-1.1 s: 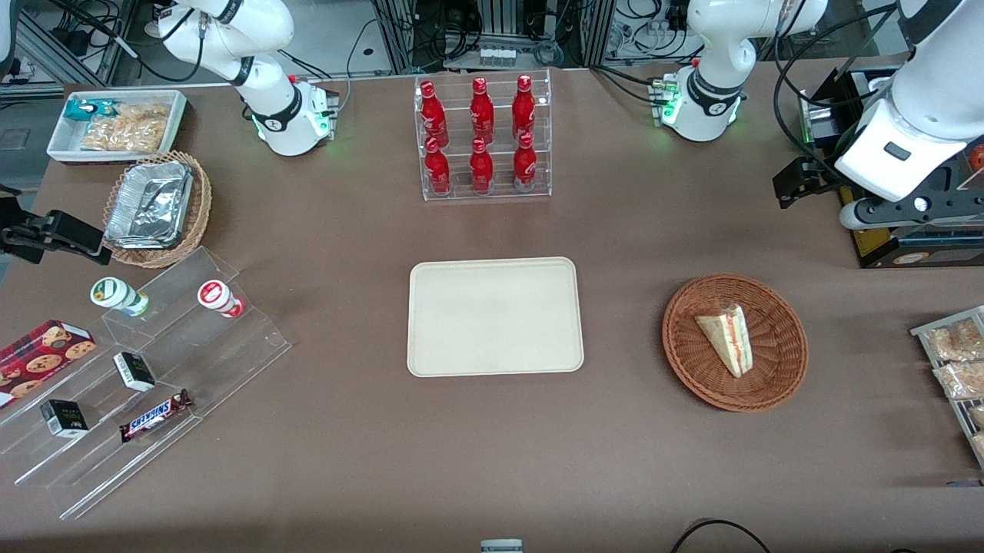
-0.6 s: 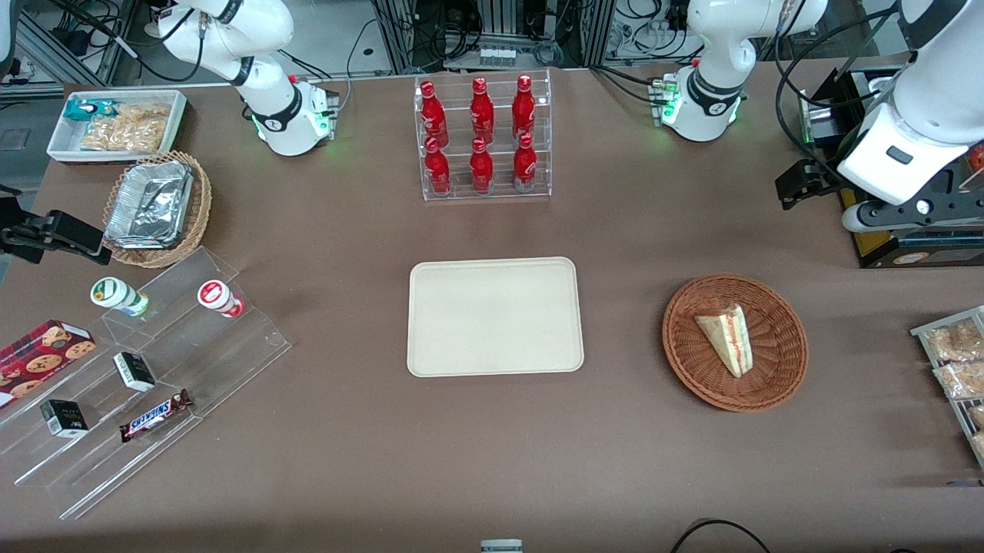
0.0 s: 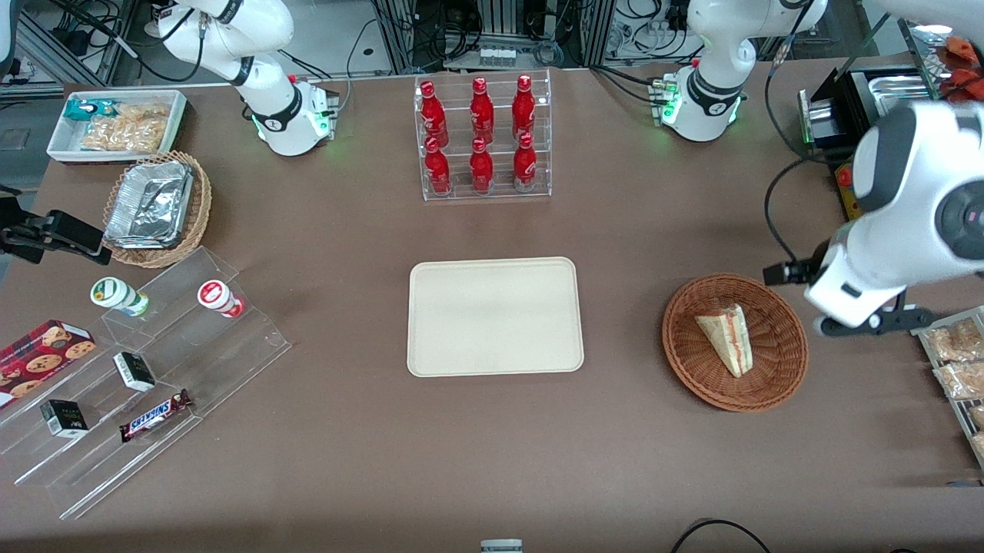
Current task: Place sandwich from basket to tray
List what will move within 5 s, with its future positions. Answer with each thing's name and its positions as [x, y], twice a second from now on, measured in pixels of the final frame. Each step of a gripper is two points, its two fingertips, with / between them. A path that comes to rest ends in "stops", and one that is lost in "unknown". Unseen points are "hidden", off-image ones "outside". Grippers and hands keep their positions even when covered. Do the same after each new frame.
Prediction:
triangular sandwich: [727, 338] [727, 338] [727, 338] [727, 338] [722, 340] [678, 341] [572, 317] [509, 313] [495, 321] stops
gripper: [775, 280]/[834, 272] [752, 340]/[798, 321] [729, 357]/[766, 332] [711, 349]/[744, 324] [716, 340]/[732, 328] [678, 336]/[686, 333] [564, 291]/[571, 291] [507, 297]/[514, 296] [488, 310]/[504, 307] [483, 323]/[524, 315] [540, 338]/[586, 323]

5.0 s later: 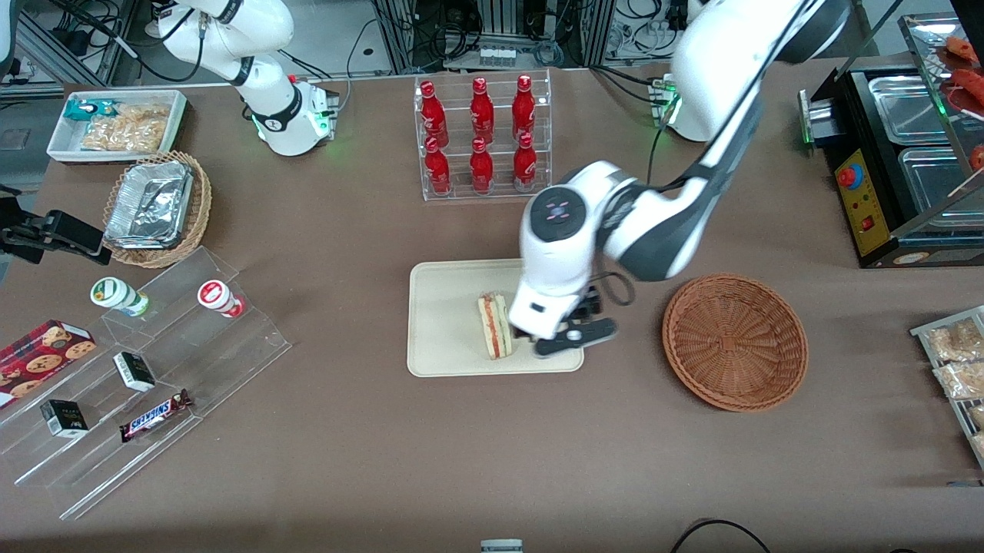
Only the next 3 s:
gripper: [528, 338]/[574, 324] [669, 304]/[722, 289] [799, 240]/[864, 231] [808, 187]/[878, 179] [795, 190]/[863, 183] stops

